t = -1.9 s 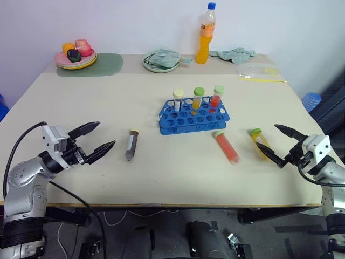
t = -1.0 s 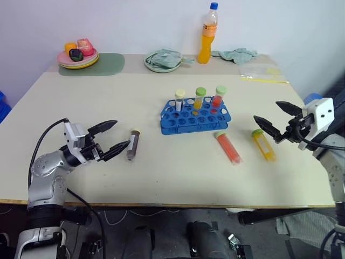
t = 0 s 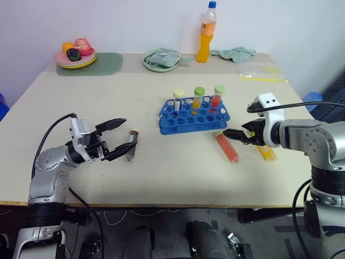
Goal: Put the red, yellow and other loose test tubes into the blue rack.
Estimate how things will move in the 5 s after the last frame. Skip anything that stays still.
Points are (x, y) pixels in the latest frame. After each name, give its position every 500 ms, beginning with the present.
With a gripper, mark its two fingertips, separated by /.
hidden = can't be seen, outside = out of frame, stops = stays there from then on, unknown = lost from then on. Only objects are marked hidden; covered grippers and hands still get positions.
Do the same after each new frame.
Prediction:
red test tube with light green cap: (227, 147) (224, 147) (224, 147) (218, 131) (212, 115) (217, 94) (218, 96) (219, 98) (218, 99) (211, 102) (204, 105)
yellow test tube with green cap: (264, 145) (261, 144) (261, 144) hidden hidden hidden hidden hidden (256, 142) stops
left gripper: (127, 120)/(137, 142) (128, 129)/(135, 152) (127, 131)/(134, 154) (126, 129)/(134, 152) (126, 127)/(134, 150) (126, 124)/(135, 146) (123, 122)/(133, 144) (121, 120)/(131, 142) (119, 119)/(128, 141) stops
right gripper: (223, 132)/(241, 126) (221, 142)/(237, 137) (211, 148)/(226, 142) (207, 133)/(222, 128) (204, 119)/(218, 113) (210, 97)/(223, 93) (211, 98)/(224, 96) (212, 99)/(224, 98) (212, 99)/(223, 100) (209, 100)/(224, 99) (205, 101)/(225, 98)

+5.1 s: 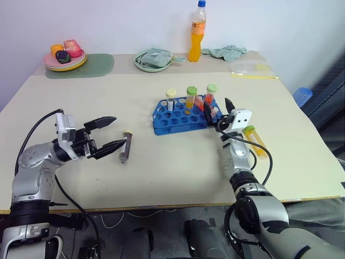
red test tube with light green cap: (203, 105) (203, 105) (203, 105) (203, 105) (203, 104) (203, 103) (211, 105) (229, 116) (236, 135) (233, 148) (234, 149)
left gripper: (117, 118)/(127, 140) (120, 116)/(130, 138) (126, 114)/(136, 136) (128, 115)/(139, 136) (128, 114)/(140, 135) (128, 112)/(141, 134) (129, 114)/(141, 135) (130, 113)/(141, 135) (131, 114)/(142, 135) (132, 113)/(143, 134) (136, 125)/(144, 147)
right gripper: (204, 101)/(225, 98) (211, 106)/(230, 96) (212, 108)/(228, 93) (205, 119)/(216, 106) (207, 114)/(215, 107) (207, 113)/(215, 107) (216, 115)/(223, 111) (234, 128)/(240, 123) (240, 149)/(250, 143) (233, 165)/(251, 157) (233, 149)/(250, 142)

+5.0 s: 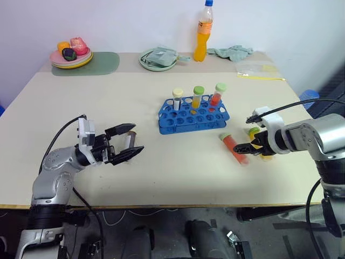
red test tube with light green cap: (234, 149) (234, 148) (233, 148) (231, 150) (218, 121) (217, 103) (220, 102) (221, 103) (222, 103) stops
left gripper: (136, 125)/(144, 147) (137, 129)/(145, 151) (136, 129)/(146, 151) (136, 127)/(146, 150) (135, 121)/(146, 143) (135, 113)/(146, 134) (136, 110)/(146, 131) (136, 109)/(147, 131) (136, 110)/(147, 132) (135, 111)/(146, 132) (134, 112)/(144, 133)
right gripper: (233, 149)/(250, 142) (223, 145)/(237, 138) (220, 145)/(234, 137) (220, 146)/(228, 140) (210, 118)/(220, 111) (213, 96)/(225, 94) (217, 93)/(229, 93) (218, 94)/(230, 95) (218, 95)/(231, 96) stops

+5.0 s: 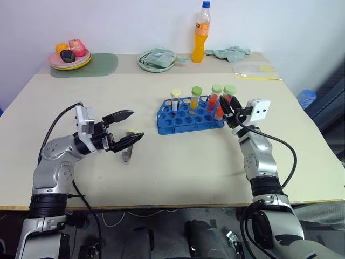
red test tube with light green cap: (224, 104) (223, 104) (221, 108) (222, 113) stops
yellow test tube with green cap: (261, 143) (261, 143) (261, 143) hidden (260, 142) (261, 142) (263, 142) (266, 142) (248, 138) (226, 132) (204, 107)
left gripper: (134, 112)/(144, 133) (134, 112)/(144, 134) (133, 113)/(143, 135) (135, 113)/(145, 135) (141, 116)/(151, 138) (143, 117)/(153, 140) (143, 119)/(154, 141) (143, 120)/(155, 142) (142, 121)/(153, 143) (140, 121)/(150, 143) (139, 116)/(150, 137)
right gripper: (220, 96)/(233, 96) (219, 96)/(231, 96) (216, 101)/(230, 99) (220, 112)/(240, 104) (247, 130)/(263, 124) (253, 135)/(267, 130) (254, 138)/(266, 131) (255, 141)/(264, 132) (239, 139)/(248, 130) (220, 136)/(229, 127) (197, 105)/(210, 103)

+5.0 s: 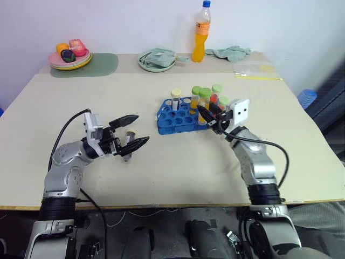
yellow test tube with green cap: (204, 107) (200, 105) (199, 108) (201, 115) (202, 115) (203, 115) (201, 115) (202, 115) (202, 115) (202, 114) (205, 115)
dark test tube with cream cap: (128, 146) (128, 146) (128, 146) (129, 146) (130, 145) (131, 145) (129, 145) (130, 145) (131, 144) (131, 143) (137, 126)
left gripper: (139, 116)/(150, 137) (140, 112)/(151, 133) (138, 113)/(149, 135) (134, 116)/(144, 137) (128, 115)/(140, 135) (124, 120)/(139, 133) (122, 127)/(135, 131) (125, 130)/(136, 137) (128, 134)/(137, 139) (131, 137)/(137, 142) (136, 122)/(143, 127)
right gripper: (197, 105)/(210, 103) (194, 102)/(206, 99) (192, 107)/(205, 106) (200, 116)/(217, 102) (228, 150)/(233, 125) (238, 155)/(237, 127) (227, 155)/(228, 128) (225, 155)/(226, 129) (224, 154)/(226, 129) (224, 153)/(225, 128) (225, 150)/(229, 126)

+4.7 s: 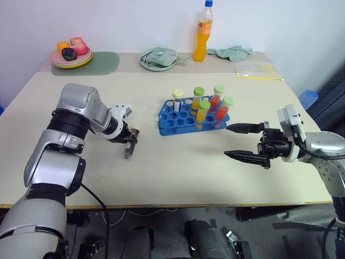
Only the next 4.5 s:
red test tube with light green cap: (223, 112) (228, 114) (230, 114) (230, 114) (230, 114) (230, 115) (230, 115) (228, 114) stops
yellow test tube with green cap: (202, 114) (207, 115) (210, 115) (210, 115) (210, 115) (210, 116) (209, 116) (207, 115) stops
dark test tube with cream cap: (132, 143) (141, 115) (160, 103) (186, 110) (194, 112) (192, 112) (190, 113) (186, 115) stops
left gripper: (132, 138)/(137, 142) (139, 112)/(147, 117) (157, 100)/(165, 107) (183, 106)/(190, 115) (191, 108)/(198, 116) (189, 108)/(196, 116) (187, 105)/(197, 115) (171, 105)/(185, 120) (145, 118)/(156, 138) (121, 128)/(128, 153)
right gripper: (224, 152)/(226, 128) (225, 148)/(231, 125) (228, 144)/(235, 122) (233, 144)/(242, 122) (238, 145)/(248, 124) (239, 145)/(250, 123) (239, 143)/(250, 122) (239, 144)/(249, 123) (238, 145)/(248, 125) (240, 150)/(249, 130)

